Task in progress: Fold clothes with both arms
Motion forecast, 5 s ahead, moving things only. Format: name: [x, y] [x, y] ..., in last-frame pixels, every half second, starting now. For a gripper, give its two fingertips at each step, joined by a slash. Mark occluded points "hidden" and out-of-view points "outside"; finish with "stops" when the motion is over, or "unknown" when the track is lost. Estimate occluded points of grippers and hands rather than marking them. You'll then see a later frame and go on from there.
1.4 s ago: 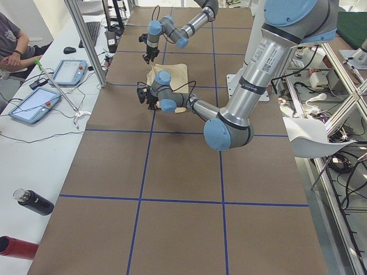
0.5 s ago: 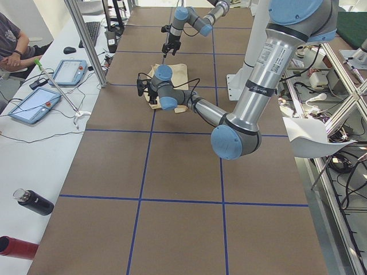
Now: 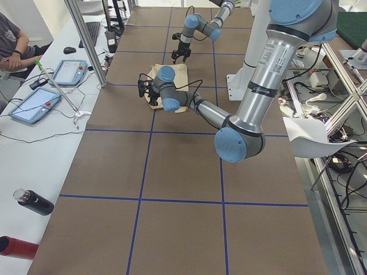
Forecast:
pale yellow shirt: [169, 87] [169, 87] [169, 87] [169, 87] [185, 80] [197, 77] [209, 74] stops
robot's left gripper: [150, 104]/[149, 97] [149, 104]/[148, 98] [148, 104]/[148, 98] [149, 104]/[148, 98] [154, 94]/[154, 88] [164, 87]/[164, 81] [179, 87]/[177, 81] [197, 93]/[193, 88] [204, 96]/[201, 91] stops
robot's right gripper: [175, 64]/[184, 62] [180, 66]/[188, 64] [182, 67]/[188, 66] [186, 65]/[186, 65] [207, 59]/[207, 59] [235, 59]/[235, 59] [224, 56]/[229, 52] [191, 47]/[200, 43] [181, 46]/[189, 42] stops

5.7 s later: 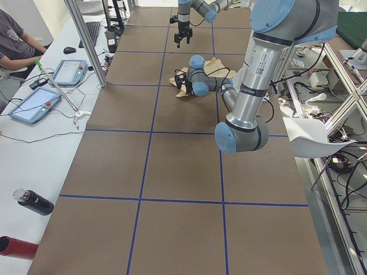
pale yellow shirt: [202, 76] [191, 82] [179, 88] [177, 89] [177, 89] [177, 89] [177, 89] [177, 89] [179, 89] [181, 88] [184, 87]
robot's left gripper: [187, 93]/[187, 93] [152, 94]/[152, 94] [145, 93]/[145, 87] [156, 88]/[156, 81] [157, 87]/[157, 81] [157, 87]/[157, 81] [157, 88]/[157, 81] [157, 88]/[156, 82] [158, 86]/[157, 80] [173, 85]/[171, 78] [195, 92]/[192, 86]
robot's right gripper: [179, 48]/[188, 44] [180, 51]/[189, 47] [184, 58]/[192, 54] [193, 69]/[203, 66] [200, 76]/[210, 74] [199, 77]/[210, 76] [200, 79]/[208, 78] [204, 79]/[205, 79] [205, 76]/[206, 76] [211, 77]/[211, 77] [214, 76]/[214, 76]

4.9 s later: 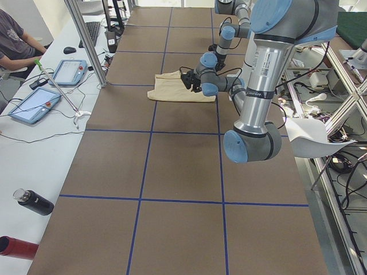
pale yellow shirt: [183, 87] [184, 87] [184, 87] [184, 87] [184, 87] [185, 86] [184, 86] [182, 85] [179, 85] [175, 86] [172, 87]
robot's left gripper: [192, 91]/[188, 85] [207, 99]/[204, 94] [214, 102]/[211, 98] [217, 100]/[214, 96] [218, 100]/[215, 96] [216, 101]/[214, 97] [215, 98]/[215, 98] [216, 86]/[216, 86] [201, 78]/[201, 78] [178, 85]/[178, 85] [164, 92]/[164, 92]
robot's right gripper: [214, 76]/[214, 76] [214, 75]/[214, 75] [213, 75]/[214, 75] [213, 75]/[214, 75] [213, 75]/[214, 74] [213, 73]/[214, 73] [214, 72]/[214, 72] [213, 70]/[213, 70] [204, 60]/[204, 60] [179, 63]/[179, 63] [162, 70]/[163, 70]

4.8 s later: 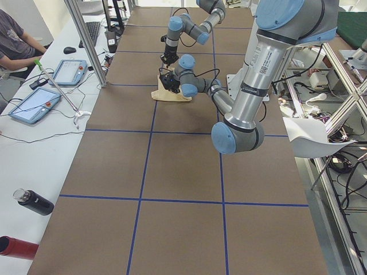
robot's left gripper: [170, 90]/[170, 90] [157, 94]/[157, 94] [150, 97]/[150, 97] [143, 100]/[141, 94] [141, 104]/[140, 97] [144, 125]/[146, 118] [143, 156]/[148, 148] [143, 179]/[150, 169] [150, 180]/[159, 161] [157, 183]/[166, 165] [155, 179]/[165, 161]
robot's right gripper: [168, 68]/[169, 68] [160, 72]/[160, 72] [157, 72]/[158, 72] [144, 62]/[153, 61] [143, 52]/[153, 49] [150, 34]/[156, 29] [162, 16]/[164, 12] [175, 12]/[176, 8] [179, 12]/[180, 8] [180, 12]/[180, 7] [181, 10]/[182, 5]

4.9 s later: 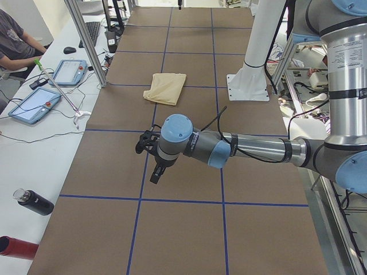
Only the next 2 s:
robot's left gripper: [155, 179]/[165, 161] [157, 182]/[167, 163] [159, 184]/[166, 164] [162, 188]/[167, 168] [162, 193]/[166, 173]

